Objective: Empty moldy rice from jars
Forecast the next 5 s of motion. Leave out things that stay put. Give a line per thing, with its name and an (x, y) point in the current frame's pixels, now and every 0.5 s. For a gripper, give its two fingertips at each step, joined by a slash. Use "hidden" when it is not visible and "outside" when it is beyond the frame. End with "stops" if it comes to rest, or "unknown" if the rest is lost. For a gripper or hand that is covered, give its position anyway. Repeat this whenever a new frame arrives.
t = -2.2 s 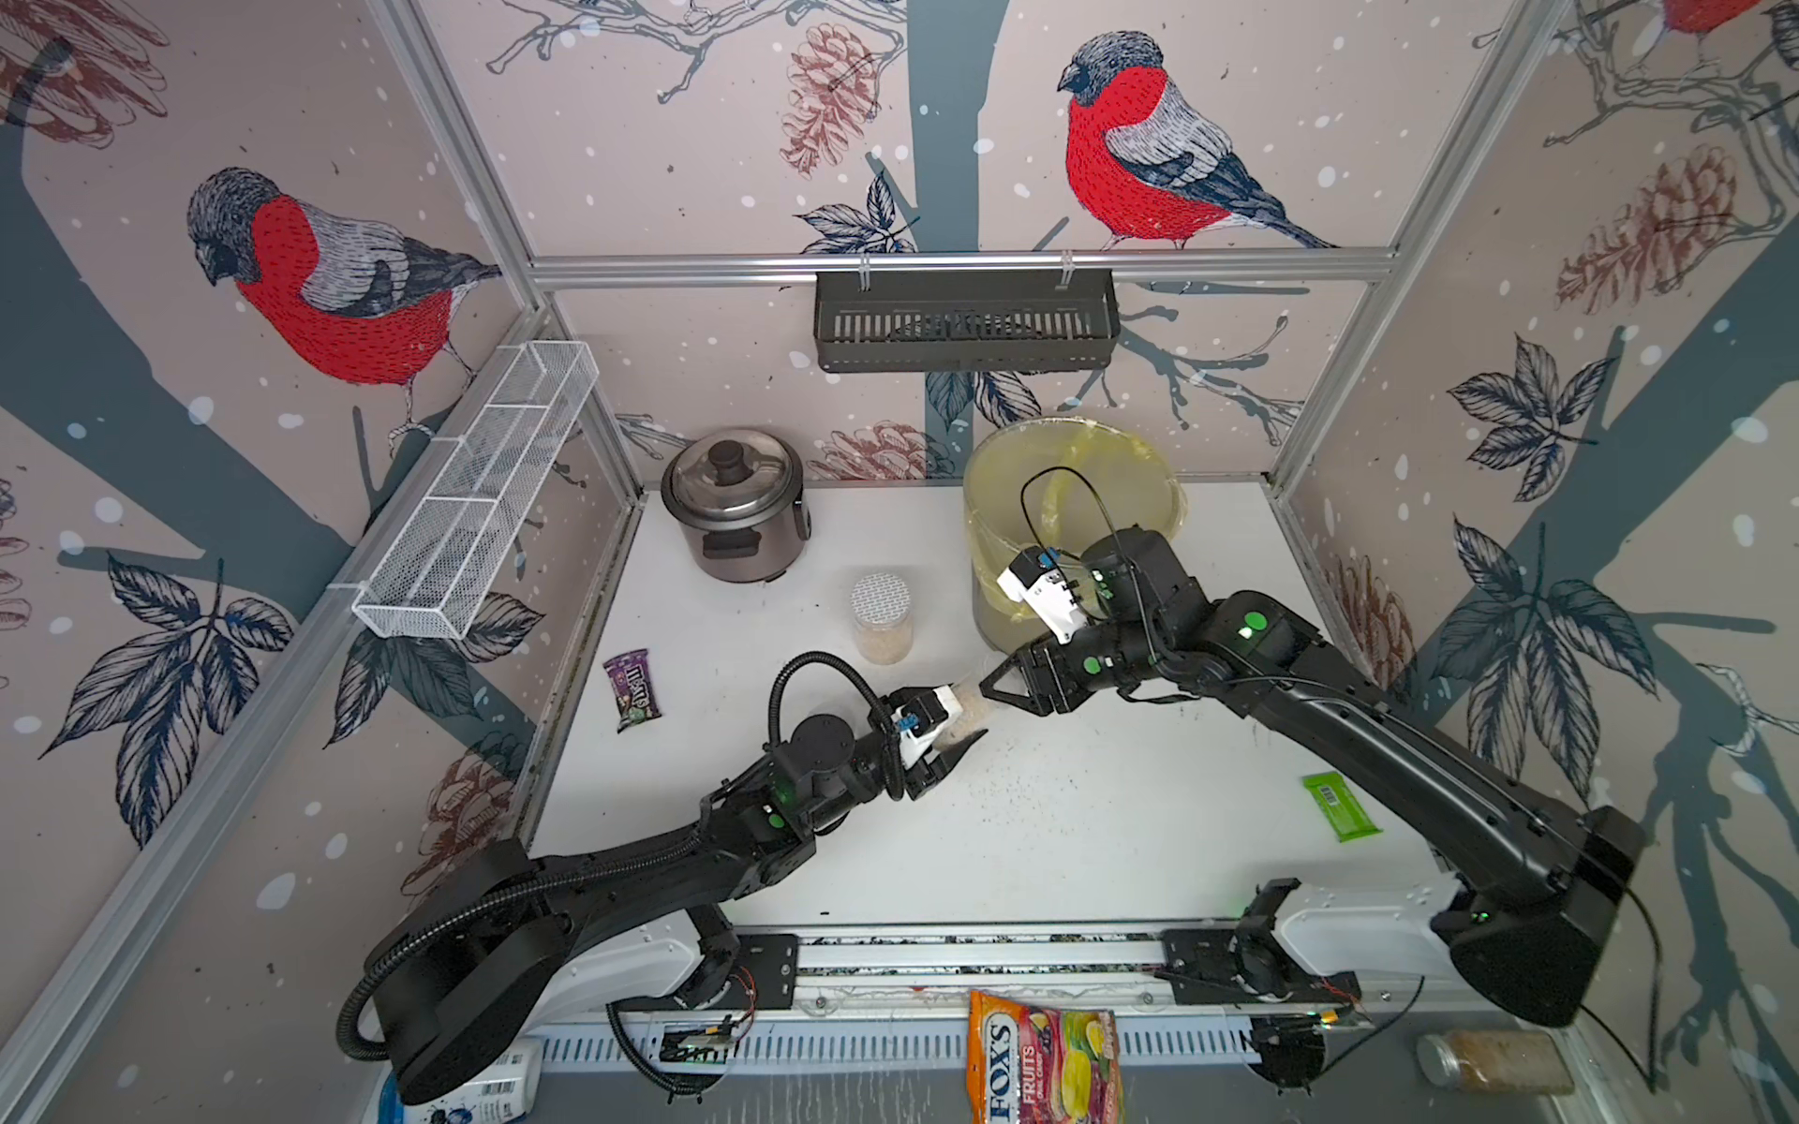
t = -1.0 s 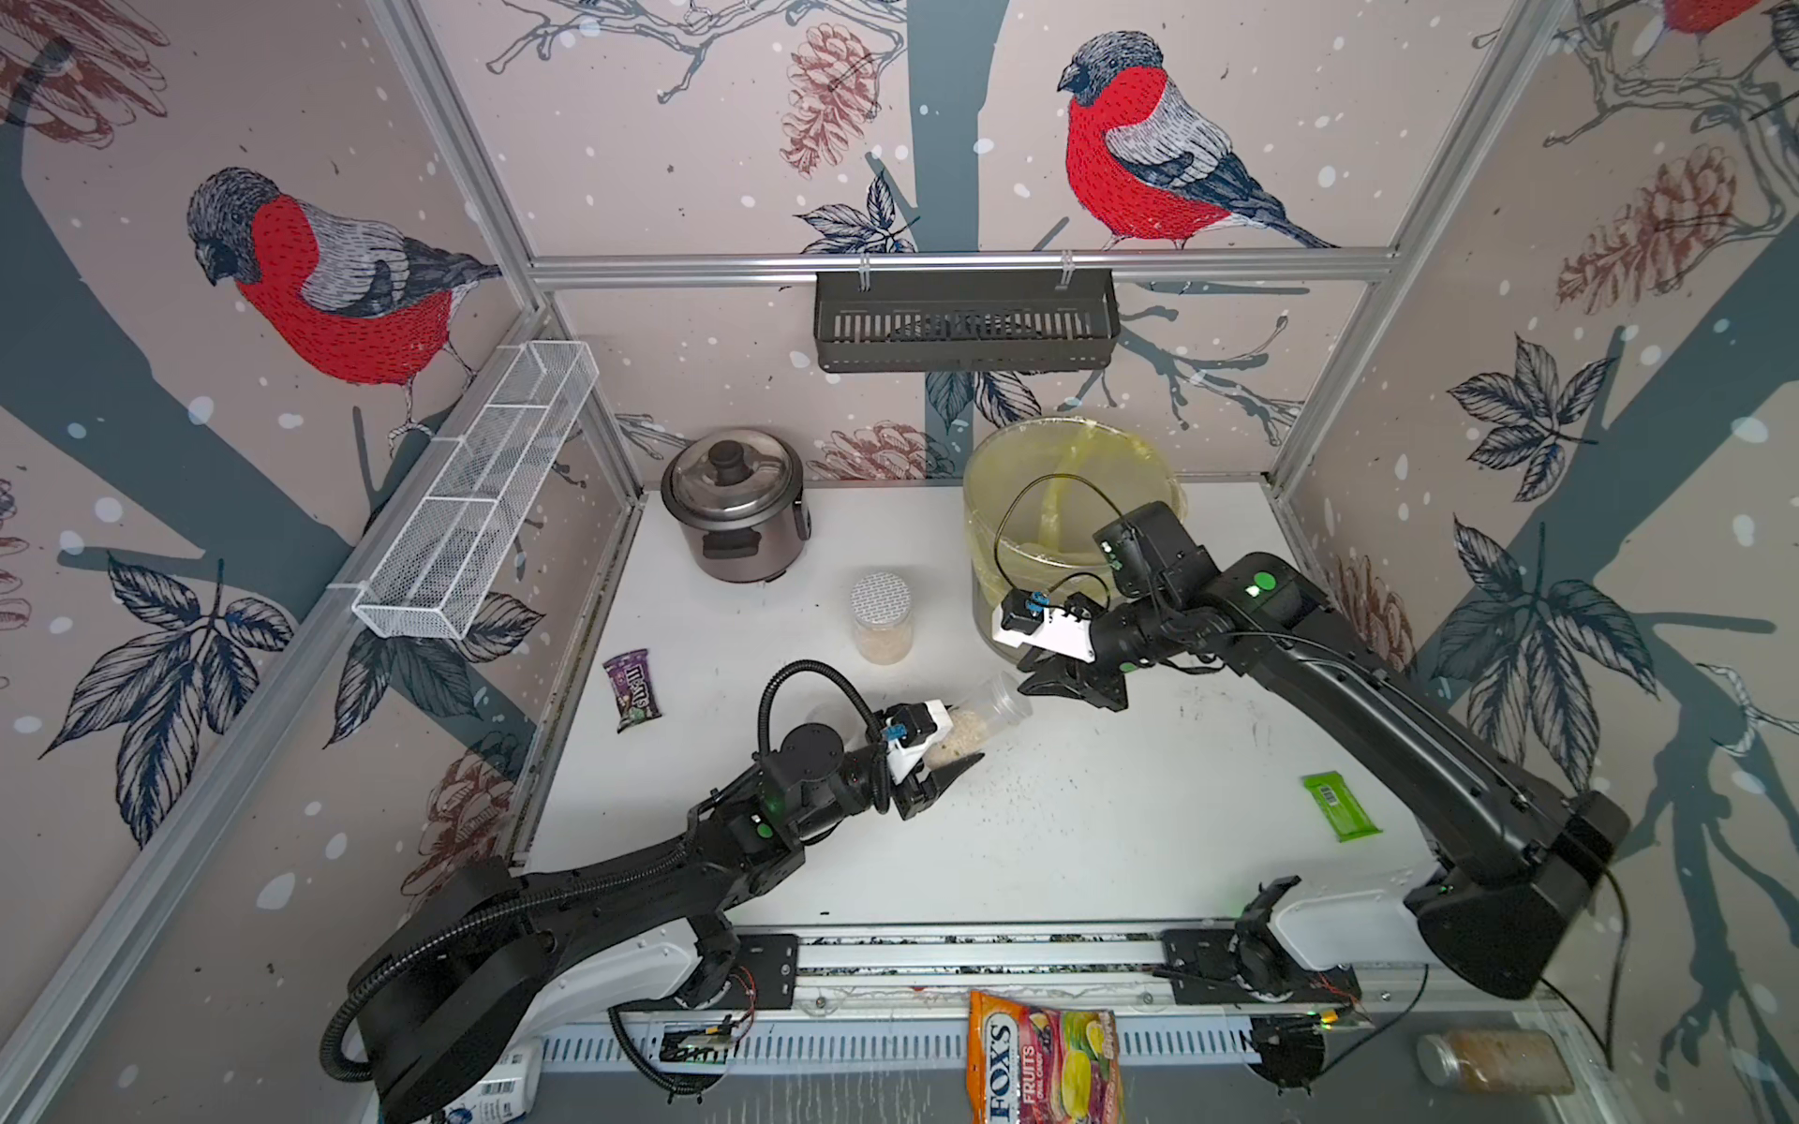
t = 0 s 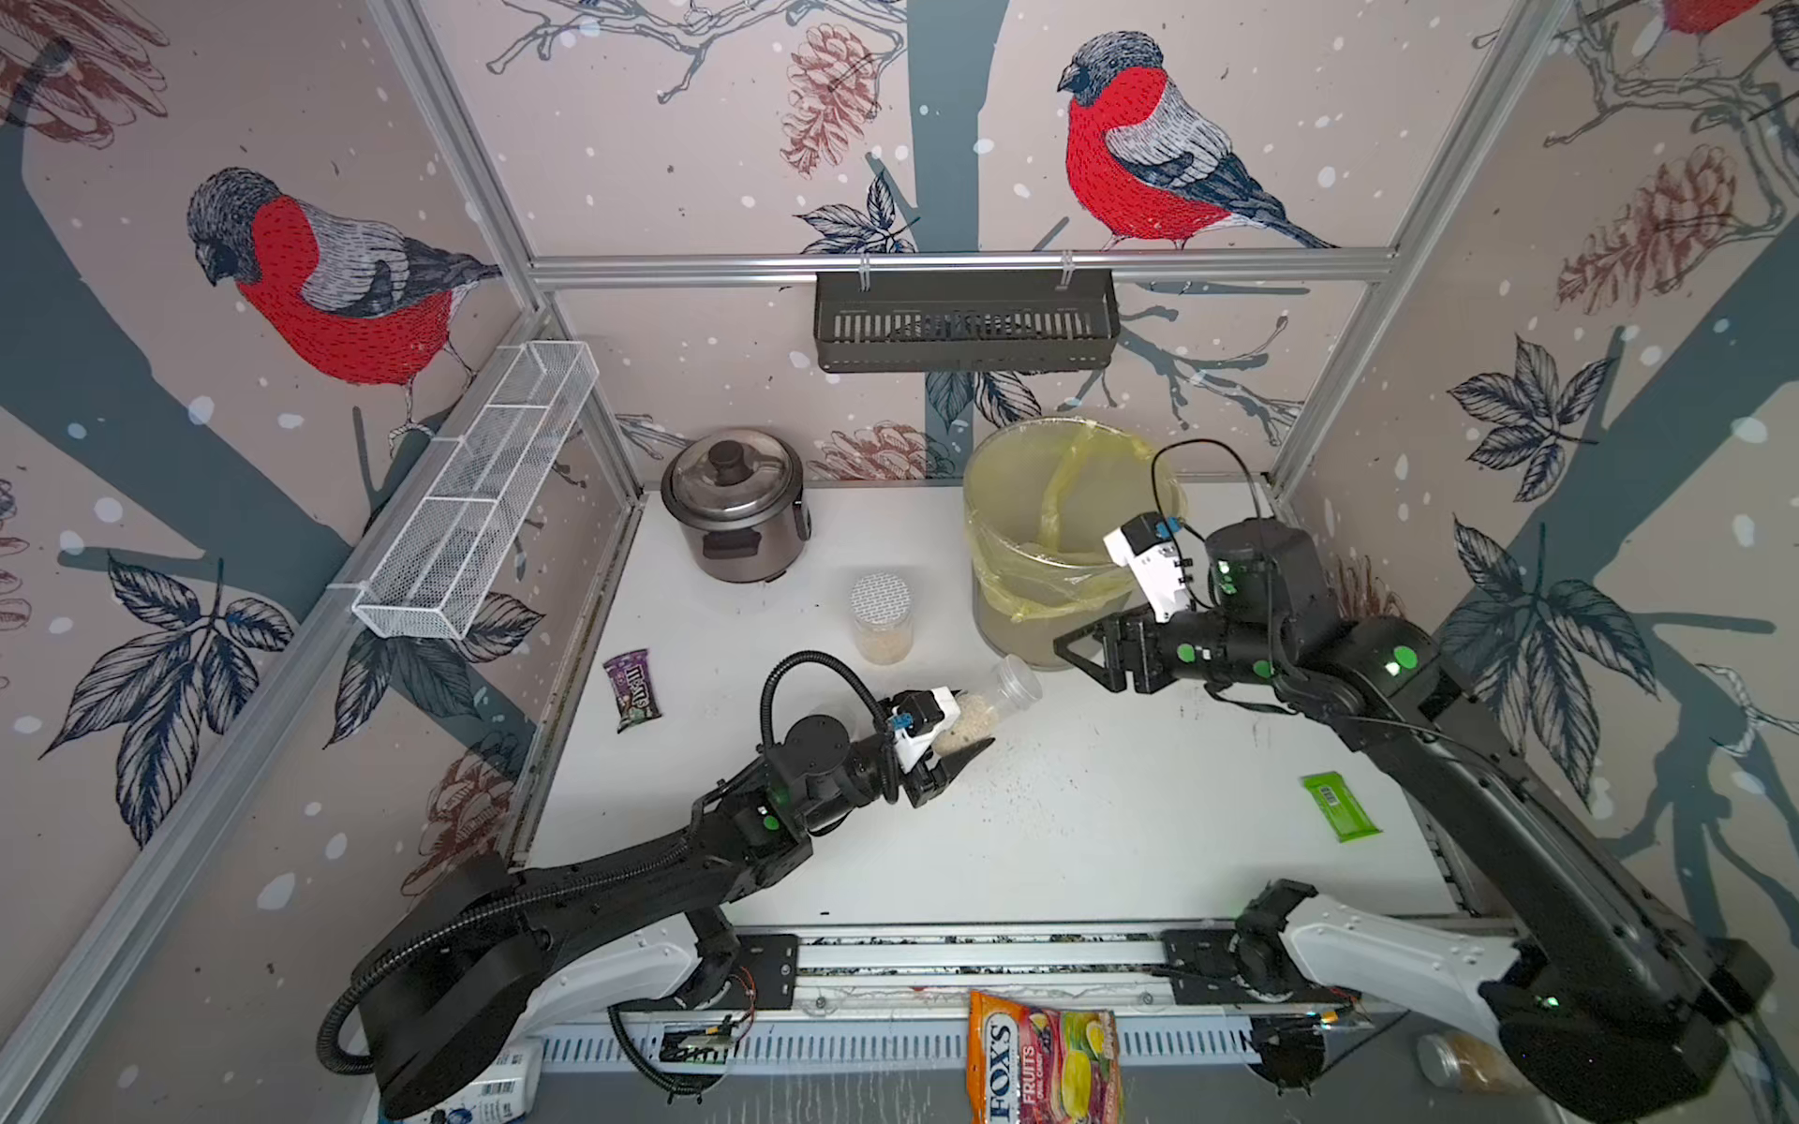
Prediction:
clear plastic rice jar: (987, 708) (978, 719) (973, 731) (967, 731) (964, 733) (964, 733) (966, 726) (958, 700) (960, 694) (958, 694) (944, 693)
round translucent jar lid: (1020, 683) (1015, 694) (1006, 705) (1003, 705) (1001, 708) (1001, 708) (1003, 702) (995, 675) (1016, 664) (1069, 675) (1133, 708)
robot's left gripper: (967, 695)/(992, 739) (959, 705)/(984, 749) (953, 715)/(978, 760) (949, 714)/(974, 760) (946, 719)/(970, 766) (946, 720)/(970, 766) (943, 714)/(969, 759) (937, 685)/(964, 726) (943, 689)/(967, 732) (938, 684)/(963, 727) (927, 676)/(955, 720)
robot's right gripper: (1056, 648)/(1092, 635) (1046, 677)/(1092, 700) (996, 687)/(1041, 706) (991, 695)/(1032, 710) (979, 705)/(1016, 714) (979, 713)/(1012, 720) (981, 711)/(1006, 711) (978, 677)/(997, 662) (991, 659)/(1006, 636) (1055, 678)/(1075, 660) (1118, 698)/(1144, 702)

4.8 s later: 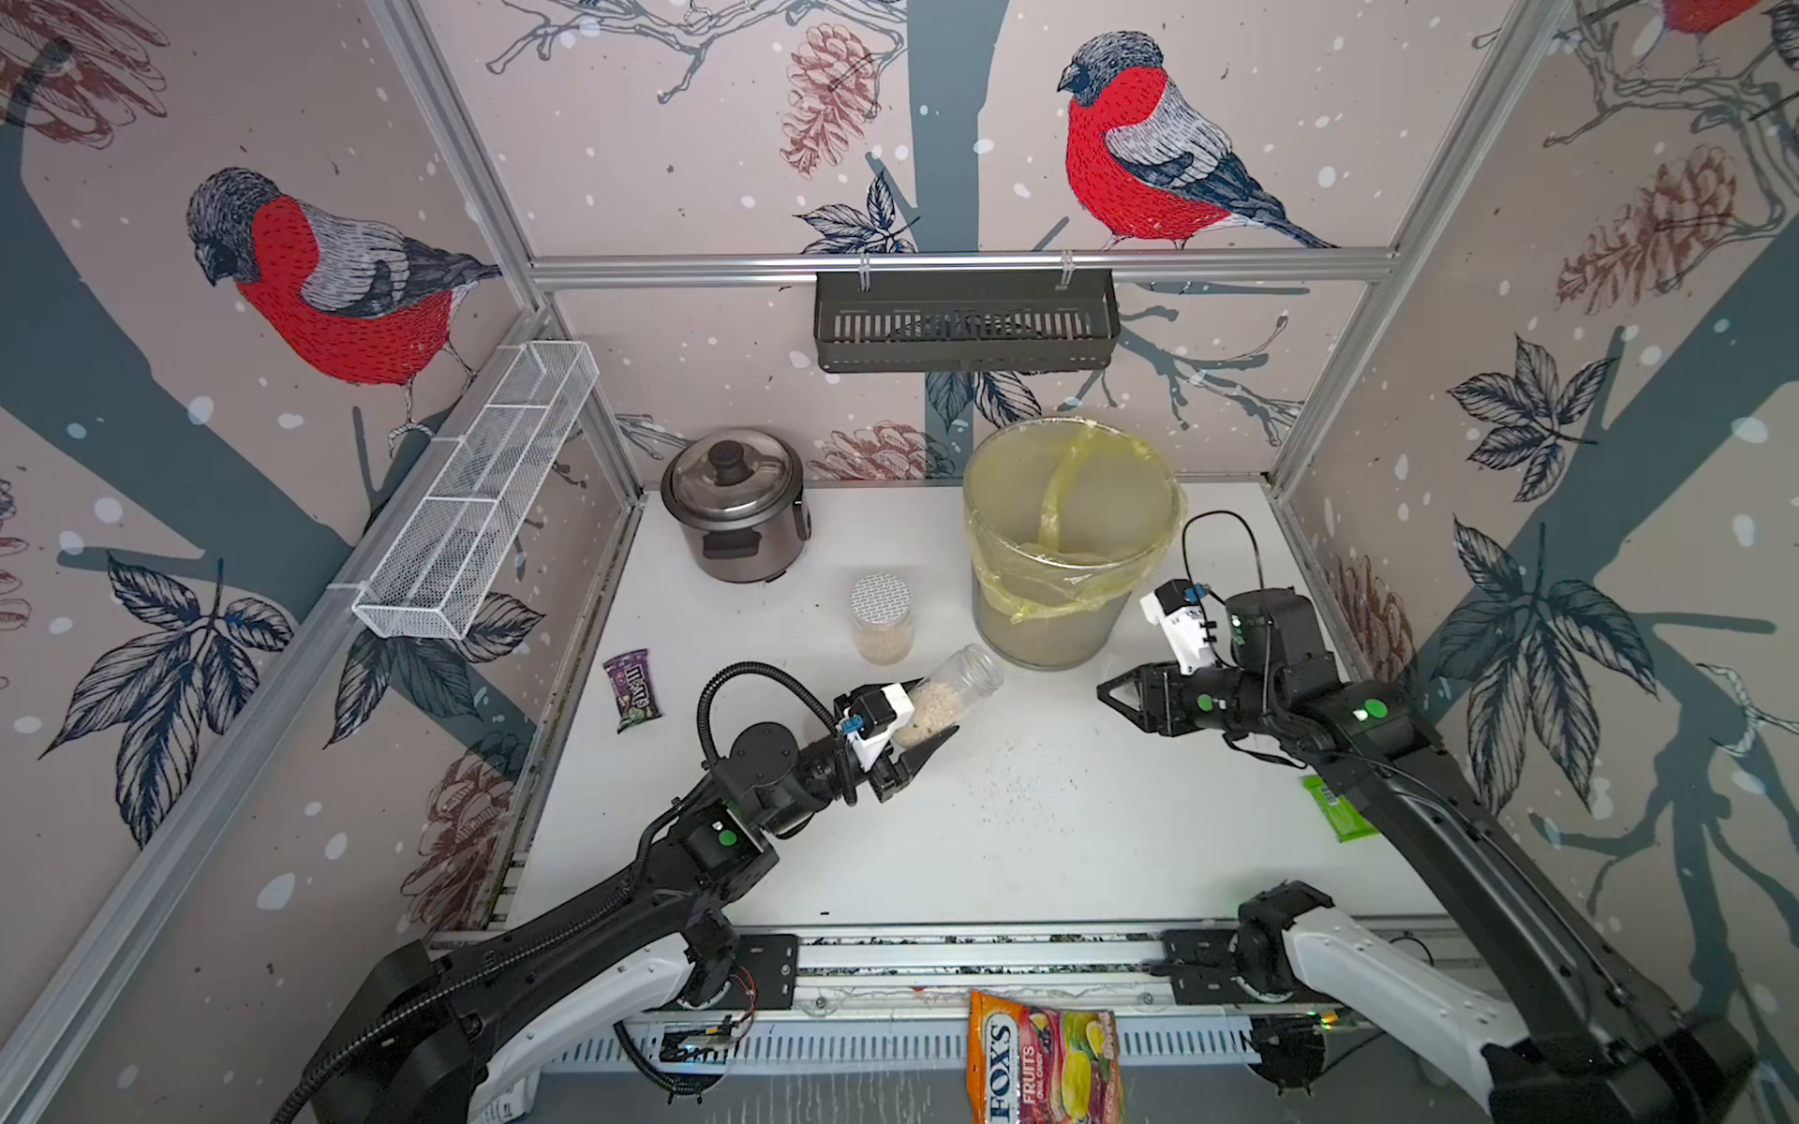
clear plastic rice jar: (950, 694) (936, 691) (936, 693) (935, 693) (933, 689) (932, 685) (937, 677) (955, 661) (978, 638) (1024, 560) (1061, 493)
round translucent jar lid: (1121, 697) (1150, 725) (1143, 748) (1139, 762) stops
robot's left gripper: (929, 682)/(956, 725) (922, 675)/(950, 721) (922, 680)/(949, 725) (919, 681)/(947, 726) (916, 680)/(945, 724) (912, 677)/(942, 720) (920, 661)/(950, 705) (936, 647)/(966, 690) (960, 623)/(990, 667) (997, 540)/(1030, 583) (1031, 474)/(1060, 516)
robot's right gripper: (1099, 693)/(1124, 689) (1133, 722)/(1159, 733) (1126, 751)/(1152, 760) (1117, 763)/(1153, 772) (1112, 763)/(1162, 777) (1108, 744)/(1177, 766) (1112, 699)/(1171, 726) (1094, 646)/(1118, 660) (1078, 612)/(1094, 618) (1067, 574)/(1111, 579) (1164, 506)/(1205, 528)

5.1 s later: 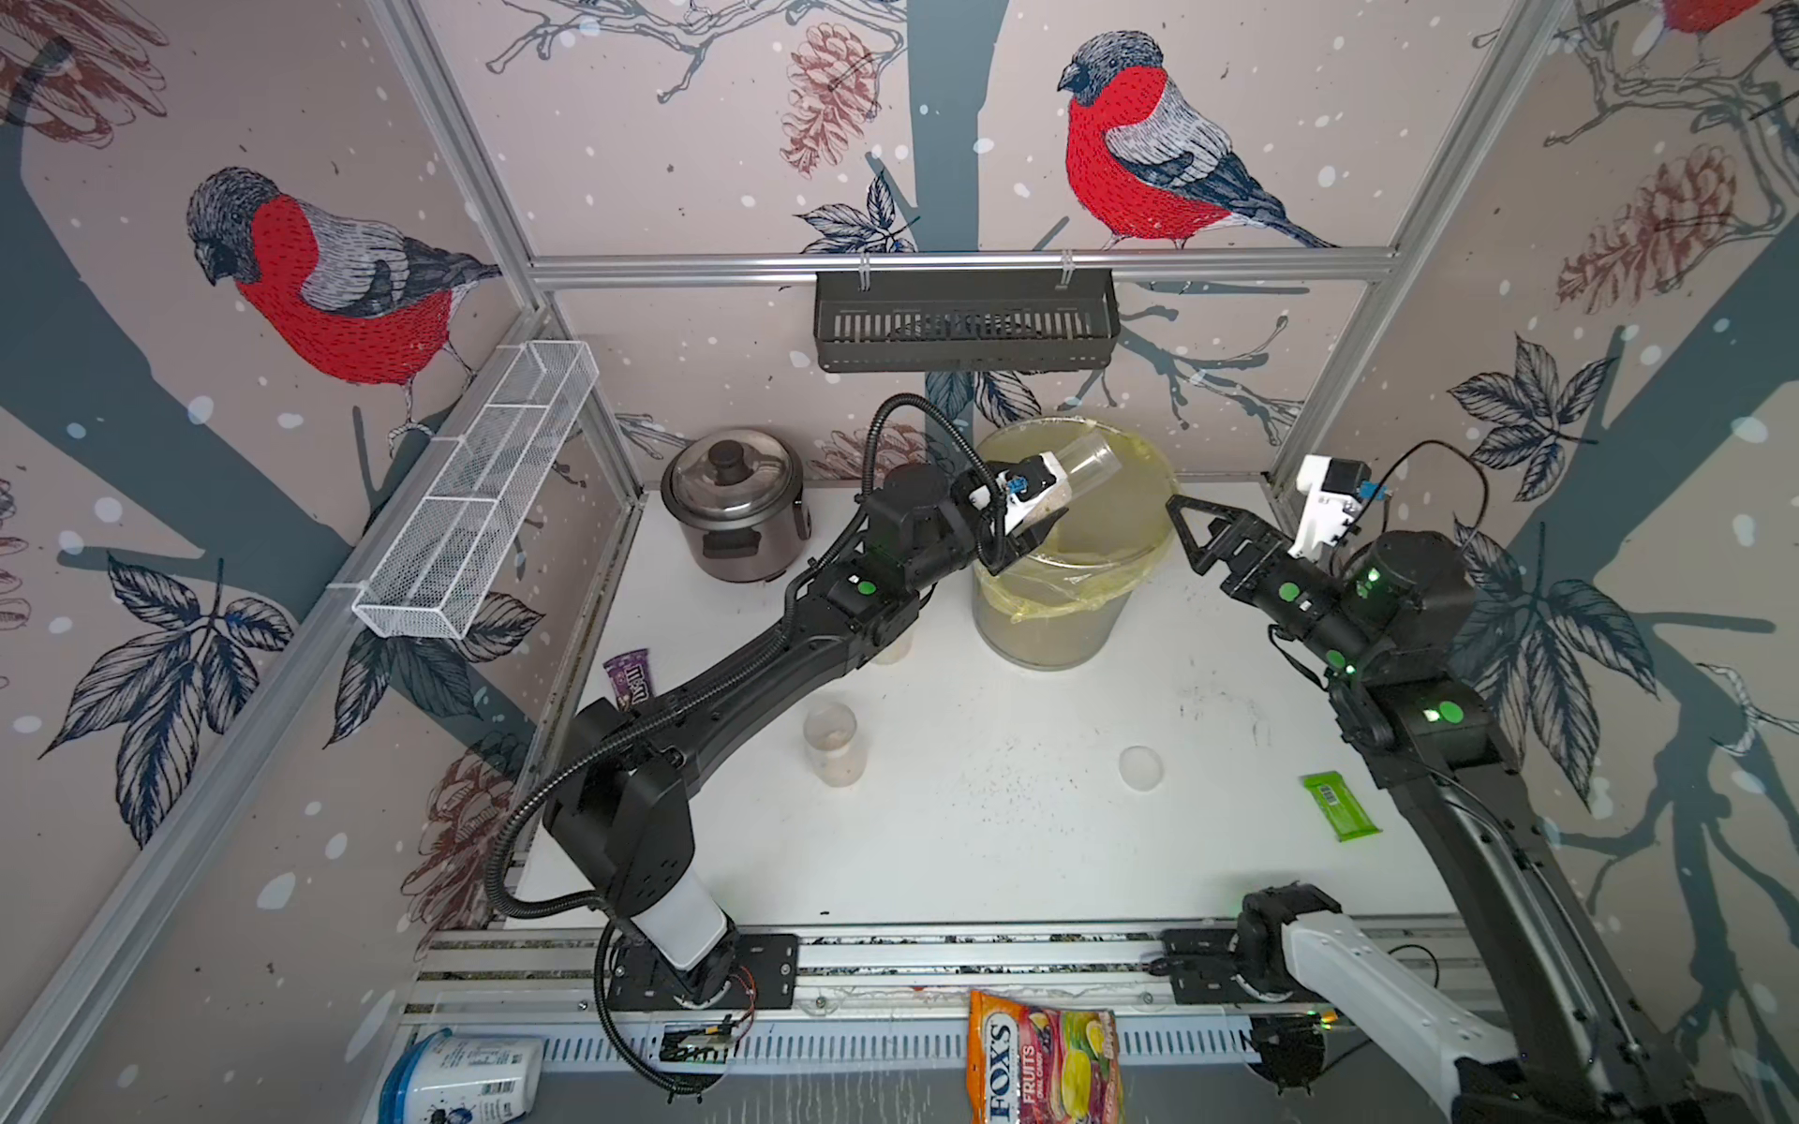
clear plastic rice jar: (1068, 481) (1074, 474) (1078, 469) (1070, 479) (1070, 493) (1068, 506) (1069, 518) (1076, 524) (1084, 525) stops
robot's left gripper: (1037, 466)/(1064, 507) (1049, 456)/(1073, 497) (1055, 444)/(1077, 485) (1022, 442)/(1036, 485) (1010, 442)/(1011, 485) (996, 454)/(986, 496) (1004, 456)/(989, 496) (1009, 451)/(990, 488) (1024, 449)/(1003, 486) stops
robot's right gripper: (1172, 500)/(1211, 523) (1144, 480)/(1173, 502) (1121, 458)/(1150, 486) (1164, 449)/(1198, 482) (1177, 453)/(1210, 486) (1188, 463)/(1220, 497) (1186, 469)/(1217, 501) stops

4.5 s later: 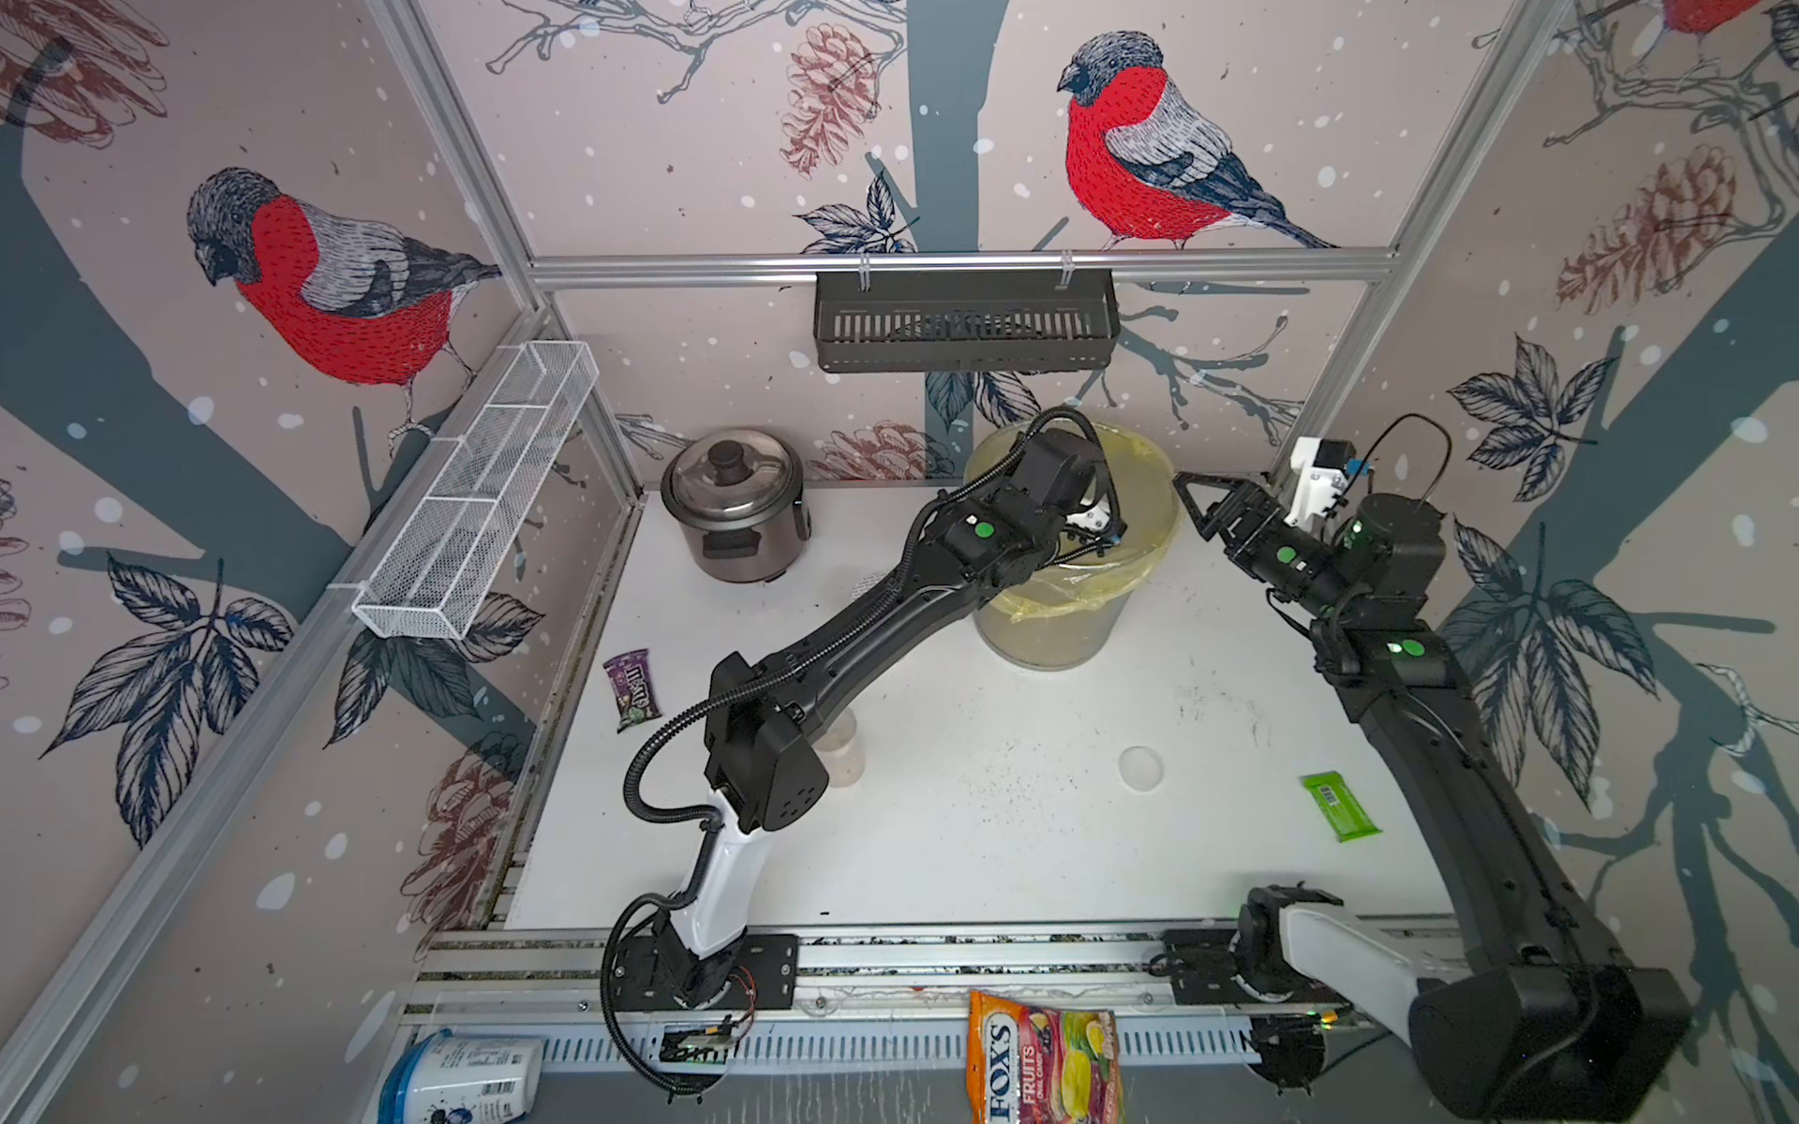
clear plastic rice jar: (1091, 525) (1095, 524) (1099, 523) (1096, 519) (1083, 506) (1089, 507) (1091, 509) (1083, 497) (1084, 494) (1077, 489) (1068, 486)
robot's right gripper: (1179, 478)/(1210, 507) (1178, 477)/(1208, 505) (1175, 480)/(1204, 508) (1174, 475)/(1203, 504) (1171, 475)/(1199, 503) (1167, 473)/(1194, 501) (1168, 482)/(1195, 509) (1169, 480)/(1194, 507) (1174, 480)/(1200, 507) (1169, 482)/(1192, 506) (1106, 477)/(1132, 495)

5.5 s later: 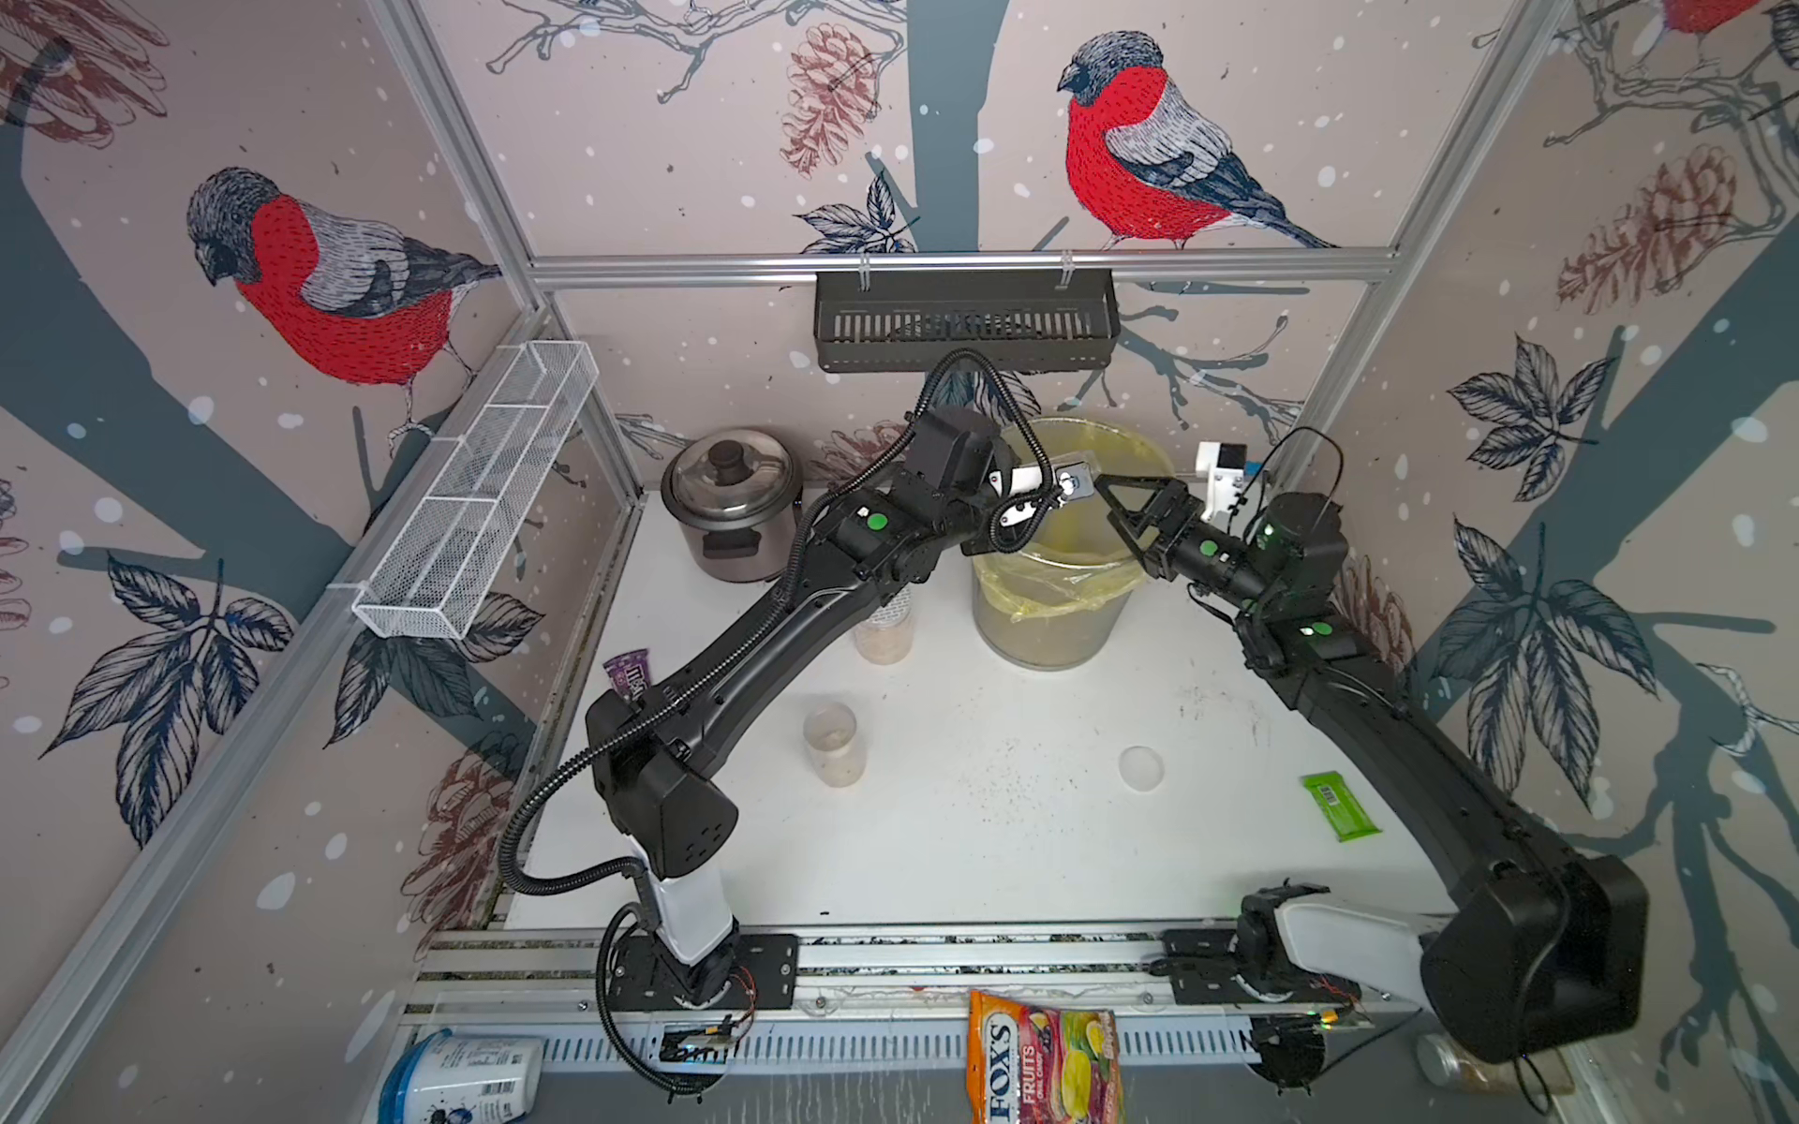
clear plastic rice jar: (1060, 489) (1060, 486) (1060, 486) (1057, 486) (1047, 492) (1041, 492) (1036, 491) (1032, 486) (1040, 489) (1015, 475) (1006, 458)
robot's left gripper: (1018, 463)/(1029, 510) (1024, 455)/(1037, 502) (1026, 457)/(1040, 504) (1026, 455)/(1040, 502) (1011, 463)/(1025, 510) (1009, 461)/(1023, 509) (1007, 456)/(1022, 504) (1008, 451)/(1026, 501) (1016, 454)/(1036, 516) (978, 424)/(1012, 509) (960, 419)/(1008, 501)
robot's right gripper: (1098, 481)/(1109, 513) (1065, 470)/(1068, 509) (1047, 450)/(1043, 484) (1038, 453)/(1032, 477) (1026, 460)/(1018, 483) (1028, 459)/(1018, 483) (1030, 453)/(1018, 478) (1027, 445)/(1016, 471) (1040, 441)/(1033, 470) (1048, 437)/(1034, 469) (1055, 428)/(1023, 457)

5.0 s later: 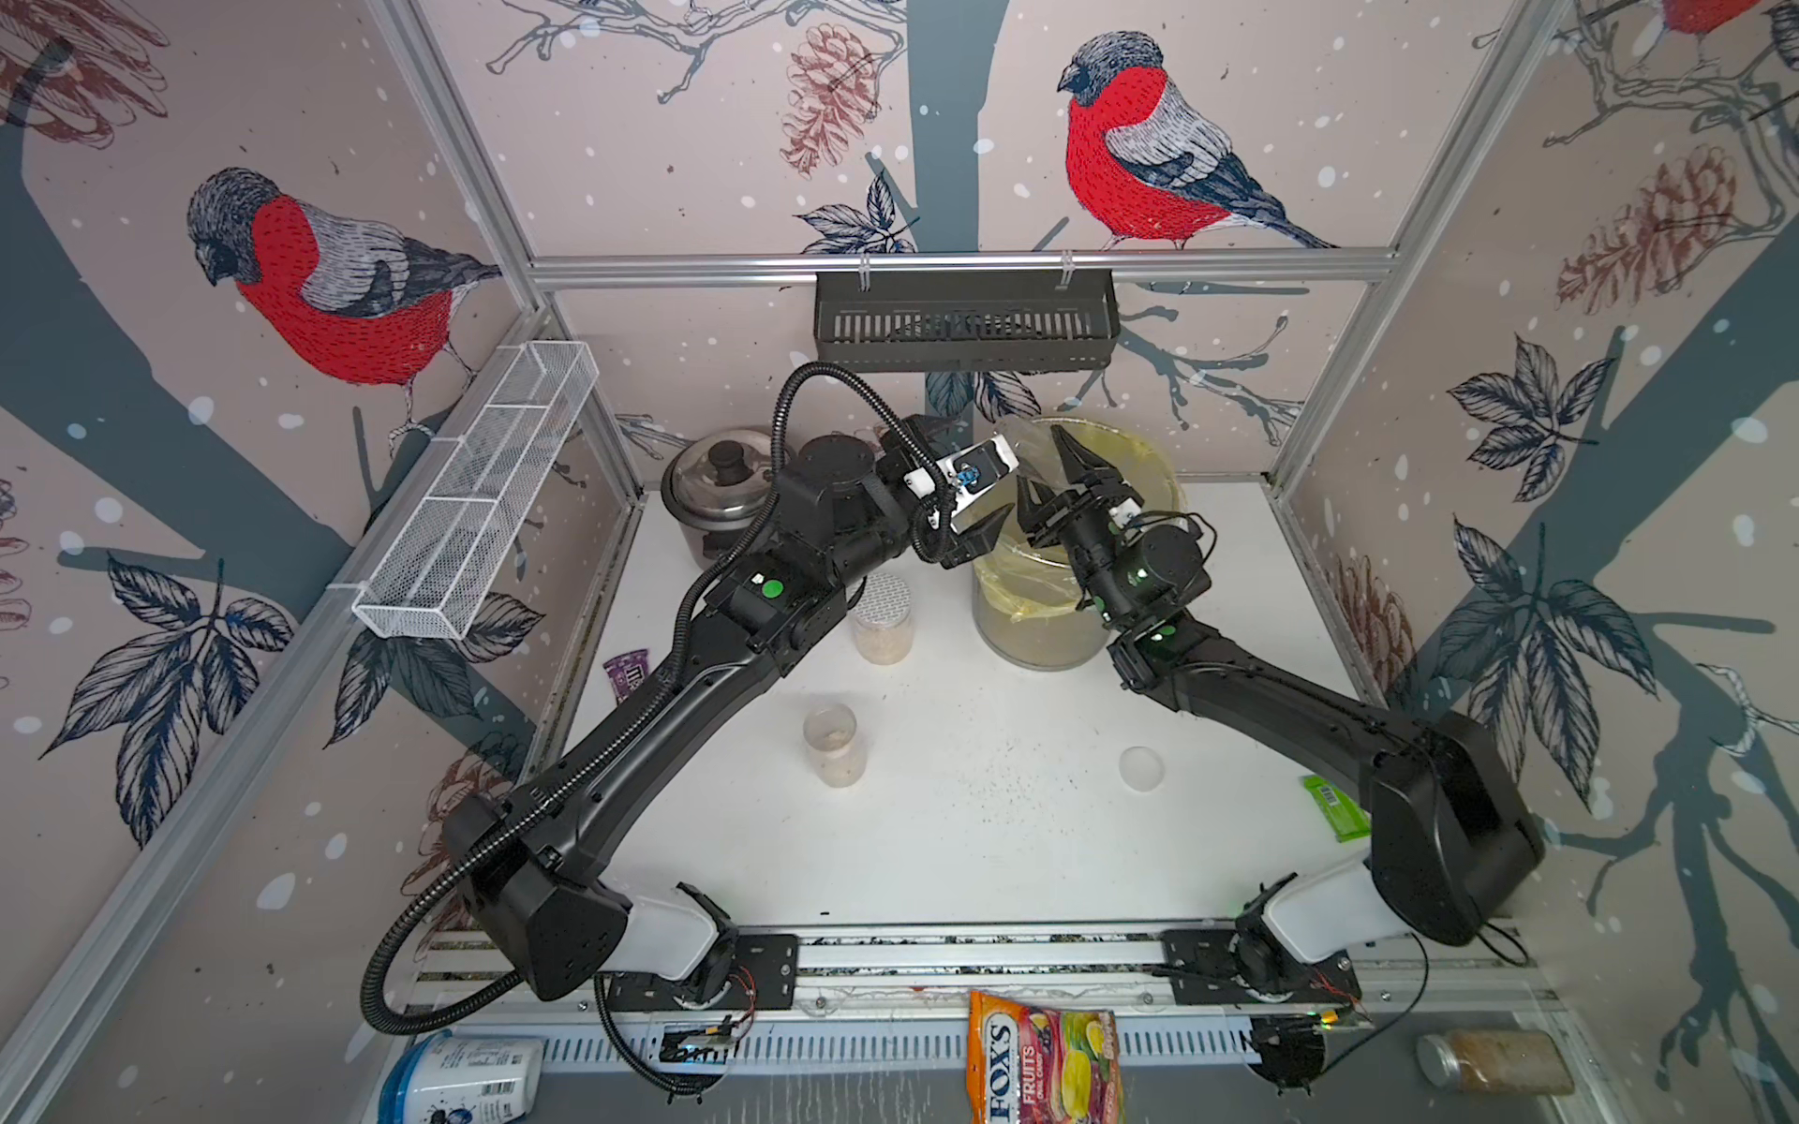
clear plastic rice jar: (1006, 458) (1012, 452) (1018, 446) (1013, 448) (1027, 434) (1062, 411) (1052, 441) (1033, 481) (1034, 494) (1042, 492) (1063, 491)
robot's left gripper: (960, 419)/(1008, 502) (950, 429)/(1001, 511) (943, 429)/(996, 510) (943, 428)/(996, 509) (938, 430)/(991, 512) (933, 442)/(985, 522) (954, 454)/(1001, 534) (974, 455)/(1019, 531) (989, 464)/(1032, 535) (1003, 474)/(1041, 539) (1011, 480)/(1050, 548)
robot's right gripper: (1055, 428)/(1023, 457) (1079, 427)/(1038, 445) (1073, 418)/(1029, 432) (1066, 431)/(1022, 443) (1095, 417)/(1048, 432) (1078, 387)/(1062, 423) (1035, 407)/(1053, 437) (1009, 467)/(1036, 486) (1023, 466)/(1050, 484) (1022, 477)/(1049, 492) (1024, 484)/(1052, 498)

